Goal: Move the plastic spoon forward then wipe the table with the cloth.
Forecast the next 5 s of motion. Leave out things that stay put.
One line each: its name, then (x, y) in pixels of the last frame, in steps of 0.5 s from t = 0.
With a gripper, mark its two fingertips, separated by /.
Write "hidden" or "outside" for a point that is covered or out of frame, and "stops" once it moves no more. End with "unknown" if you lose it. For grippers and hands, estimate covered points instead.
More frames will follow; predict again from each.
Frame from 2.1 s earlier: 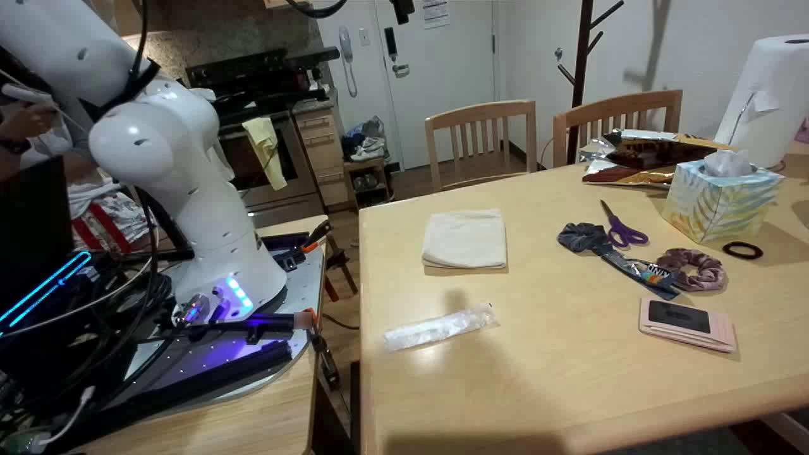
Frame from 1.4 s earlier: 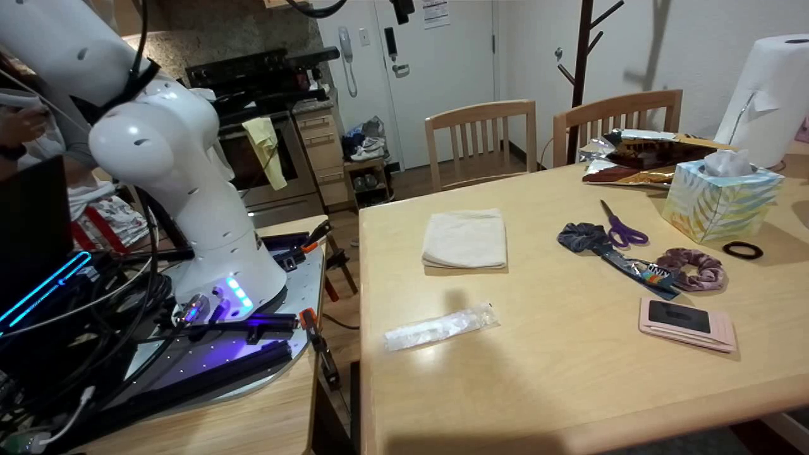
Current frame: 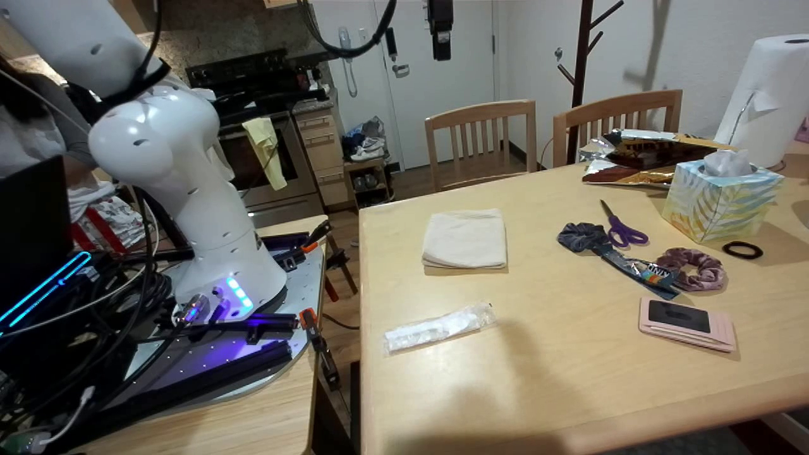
gripper: (444, 60)/(441, 60) (450, 113)/(448, 101) (429, 147)/(432, 132) (452, 144)/(448, 135) (460, 198)/(461, 181) (451, 251)/(457, 227) (452, 285)/(456, 255) (451, 285)/(452, 256) (477, 290)/(468, 266) (470, 315)/(462, 283) (462, 318)/(455, 280)

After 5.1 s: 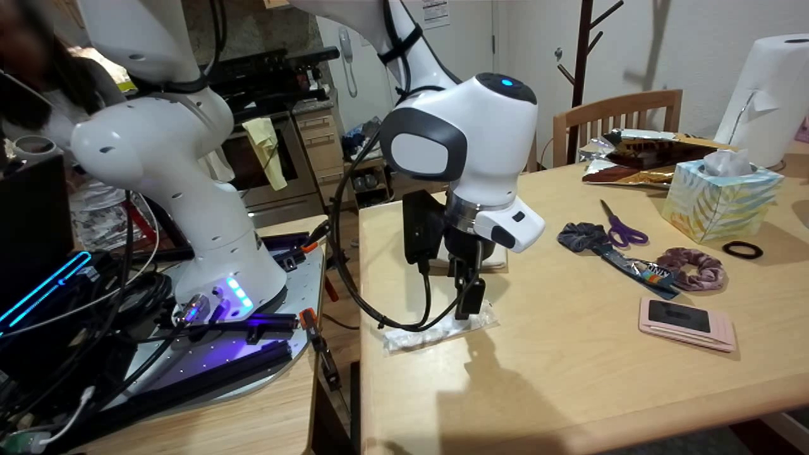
plastic spoon in clear wrapper: (440, 327) (440, 327) (440, 327) (442, 322) (449, 317) (464, 298) (482, 267) (501, 237) (517, 226) (521, 224) (523, 222)
gripper: (460, 317)/(453, 279) (451, 327)/(446, 289) (451, 334)/(447, 303) (452, 325)/(451, 313) (455, 325)/(455, 320) (472, 306)/(472, 301) (493, 263)/(491, 260) (512, 241)/(509, 238) (529, 227)/(526, 224) stops

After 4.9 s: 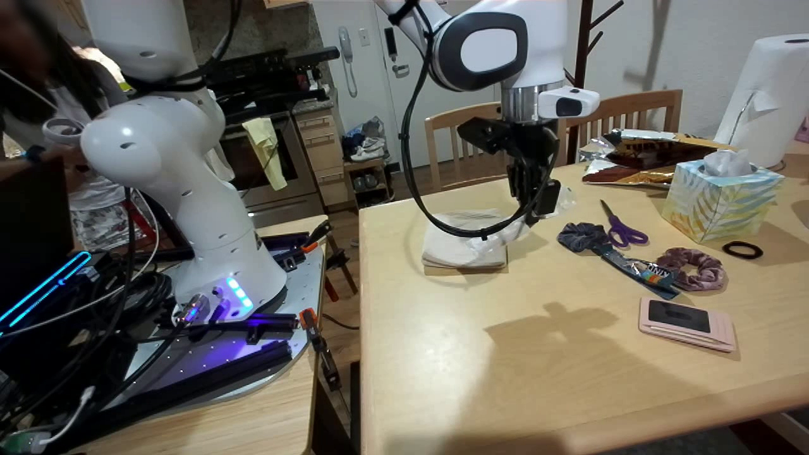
plastic spoon in clear wrapper: (521, 224) (529, 221) (533, 226) (530, 233) (528, 232) (530, 229) (530, 223) (525, 222) (525, 228) (534, 232) (541, 236)
gripper: (532, 226)/(529, 223) (545, 216)/(542, 213) (547, 227)/(543, 225) (540, 236)/(537, 234) (539, 234)/(536, 232) (540, 234)/(536, 232) (547, 221)/(543, 219) (536, 216)/(532, 214) (537, 235)/(532, 233) (552, 233)/(546, 232) (559, 235)/(554, 233)

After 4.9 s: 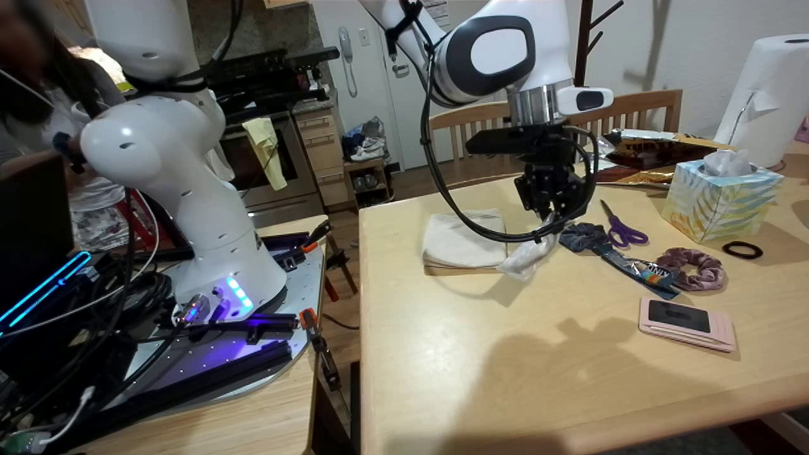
plastic spoon in clear wrapper: (541, 236) (541, 236) (541, 236) (560, 231) (582, 223) (624, 196) (659, 181) (664, 197) (648, 209) (657, 206) (656, 219)
gripper: (558, 235)/(553, 234) (560, 234)/(555, 232) (560, 234)/(555, 232) (560, 235)/(554, 234) (607, 208)/(600, 208) (643, 174)/(635, 175) (662, 178)/(654, 179) (653, 196)/(646, 198) (642, 205)/(635, 207) (649, 205)/(642, 206) (665, 201)/(633, 206)

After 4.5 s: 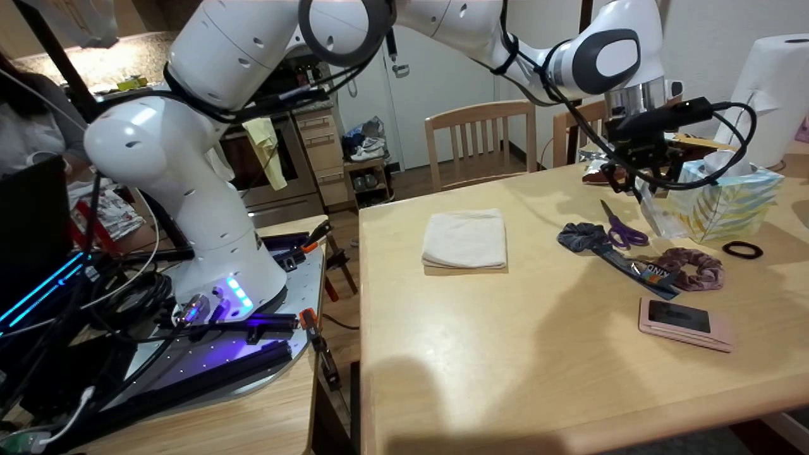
plastic spoon in clear wrapper: (657, 205) (656, 218) (655, 231) (654, 241) stops
blue snack bar wrapper: (637, 270) (629, 274) (620, 277) (613, 279) stops
gripper: (649, 205)/(642, 206) (664, 202)/(633, 206) (689, 194)/(632, 202) (712, 190)/(652, 195) (687, 197)/(639, 196) (652, 190)/(619, 187) (601, 202)/(576, 199) (571, 202)/(545, 200) (552, 206)/(525, 204) (546, 206)/(516, 204) (531, 209)/(496, 200)

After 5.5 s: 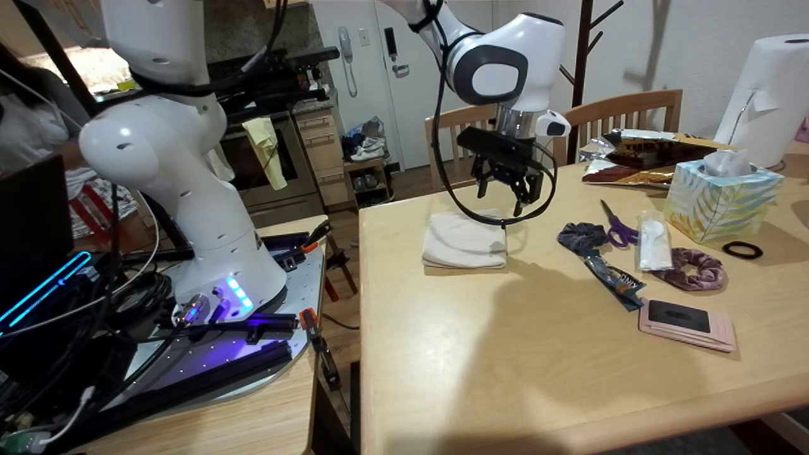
gripper: (515, 215)/(482, 198) (491, 223)/(463, 205) (477, 226)/(455, 207) (470, 230)/(456, 208) (484, 235)/(471, 217) (491, 233)/(481, 222) (494, 228)/(491, 225) (497, 229)/(490, 223) (498, 229)/(489, 222) (503, 231)/(486, 217) (504, 233)/(490, 222)

